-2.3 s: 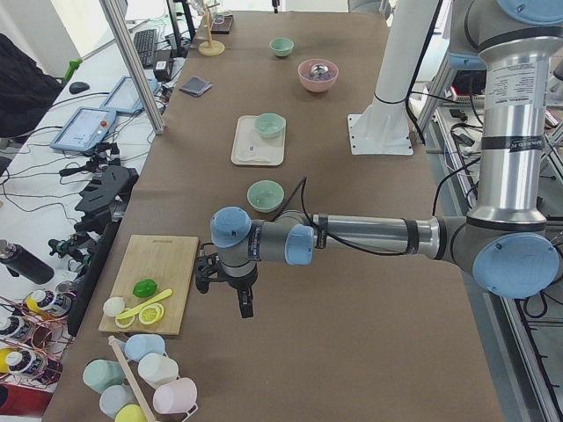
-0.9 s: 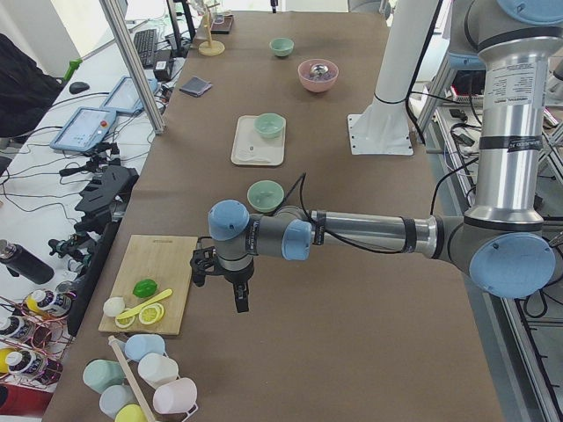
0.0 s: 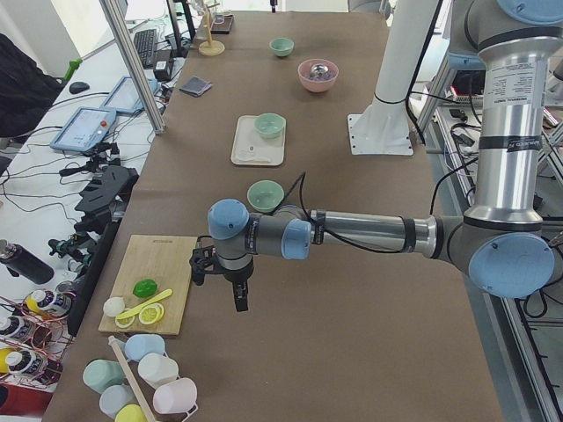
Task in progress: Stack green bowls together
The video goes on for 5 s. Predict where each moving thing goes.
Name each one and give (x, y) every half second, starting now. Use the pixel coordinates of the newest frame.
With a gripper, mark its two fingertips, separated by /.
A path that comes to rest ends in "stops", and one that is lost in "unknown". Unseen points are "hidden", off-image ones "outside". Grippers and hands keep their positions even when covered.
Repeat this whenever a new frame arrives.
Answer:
robot's left gripper: (244, 307)/(242, 277) (245, 307)/(243, 278) (243, 303)/(242, 274) (225, 269)/(230, 241) (222, 238)/(225, 213) (230, 207)/(234, 185) (243, 211)/(246, 190) (258, 214)/(261, 195) (261, 214)/(263, 202) (262, 213)/(263, 204) (263, 208)/(263, 208)
robot's right gripper: (274, 10)/(276, 3) (274, 10)/(276, 3) (273, 10)/(275, 3) (271, 9)/(273, 2) (267, 11)/(270, 4) (268, 16)/(270, 9) (266, 24)/(268, 16) (264, 28)/(266, 21) stops

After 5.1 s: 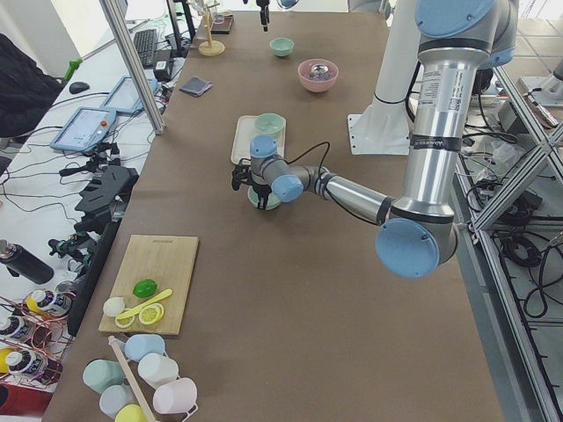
green bowl: (265, 194) (261, 181) (257, 167) (256, 165) (256, 165) (256, 165) (256, 164) (255, 162) (255, 161) (255, 159) (254, 155)
robot's left gripper: (264, 207)/(264, 206) (263, 196)/(263, 196) (257, 181)/(257, 180) (256, 179)/(256, 179) (256, 180)/(256, 179) (256, 179)/(256, 178) (256, 179)/(256, 178) (256, 178)/(256, 178) (254, 175)/(255, 174) (254, 174)/(254, 173) (253, 169)/(253, 169)
robot's right gripper: (266, 29)/(267, 21) (268, 27)/(269, 19) (278, 25)/(278, 17) (277, 30)/(278, 22) (274, 33)/(275, 26) (277, 41)/(277, 34) (281, 41)/(281, 36) (284, 40)/(284, 37) (285, 39)/(285, 37) (285, 38)/(285, 38) (283, 32)/(283, 32)

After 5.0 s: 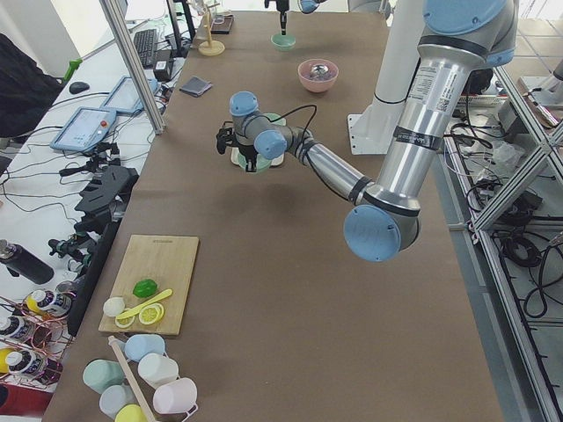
green bowl: (254, 157) (253, 133) (259, 115) (263, 115) (267, 116) (267, 118) (268, 120) stops
robot's left gripper: (253, 171)/(253, 170) (253, 145)/(253, 144) (262, 126)/(262, 125) (268, 123)/(267, 122) (270, 124)/(270, 123) (271, 126)/(271, 125) (271, 128)/(271, 127) stops

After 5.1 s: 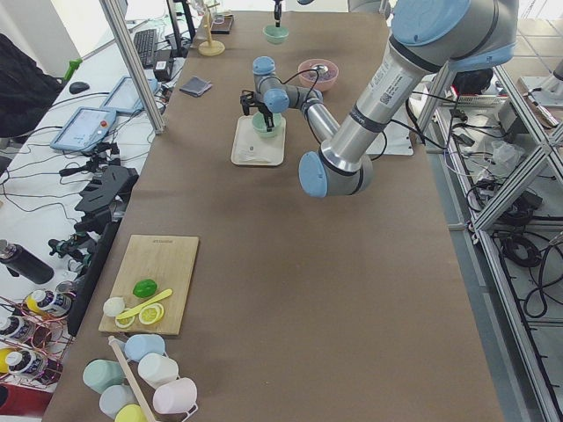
green bowl: (276, 34) (276, 34) (276, 34) (274, 32) (271, 27) (268, 27) (268, 49) (269, 72) (270, 93) (268, 105) (268, 109)
robot's left gripper: (269, 131)/(269, 130) (269, 131)/(269, 130) (269, 132)/(269, 131) (268, 135)/(266, 127) (261, 136)/(259, 120) (246, 156)/(247, 139) (235, 178)/(239, 159) (234, 188)/(238, 168) stops
robot's right gripper: (277, 25)/(278, 25) (277, 25)/(278, 25) (277, 25)/(278, 25) (277, 25)/(277, 25) (275, 19)/(276, 19) (269, 15)/(270, 15) (273, 40)/(274, 40) (274, 67)/(274, 66) (270, 82)/(270, 82) (269, 93)/(269, 92) (268, 99)/(268, 98)

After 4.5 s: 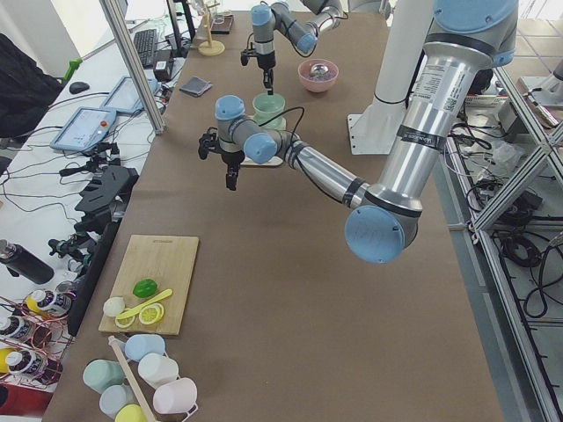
green bowl: (268, 105) (268, 109) (268, 112) (268, 115) (267, 116) stops
robot's right gripper: (269, 93)/(269, 93) (268, 99)/(268, 98) (268, 102)/(268, 102) (268, 103)/(268, 103) stops

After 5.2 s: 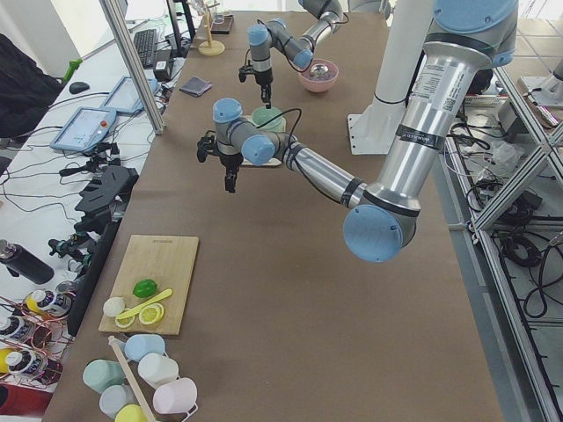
robot's left gripper: (232, 192)/(236, 172) (232, 192)/(236, 172) (232, 192)/(236, 173) (232, 192)/(236, 173) (232, 192)/(236, 173) (232, 192)/(236, 173) (228, 193)/(231, 174) (220, 197)/(223, 177) (216, 209)/(219, 187) (215, 241)/(221, 216) (213, 277)/(219, 248)
robot's right gripper: (267, 107)/(267, 106) (267, 107)/(267, 107) (266, 107)/(267, 107) (266, 107)/(266, 107) (266, 109)/(266, 107) (264, 110)/(266, 101) (256, 89)/(260, 81) (250, 52)/(253, 43) (258, 23)/(258, 13) (269, 11)/(269, 2) (278, 9)/(279, 2)

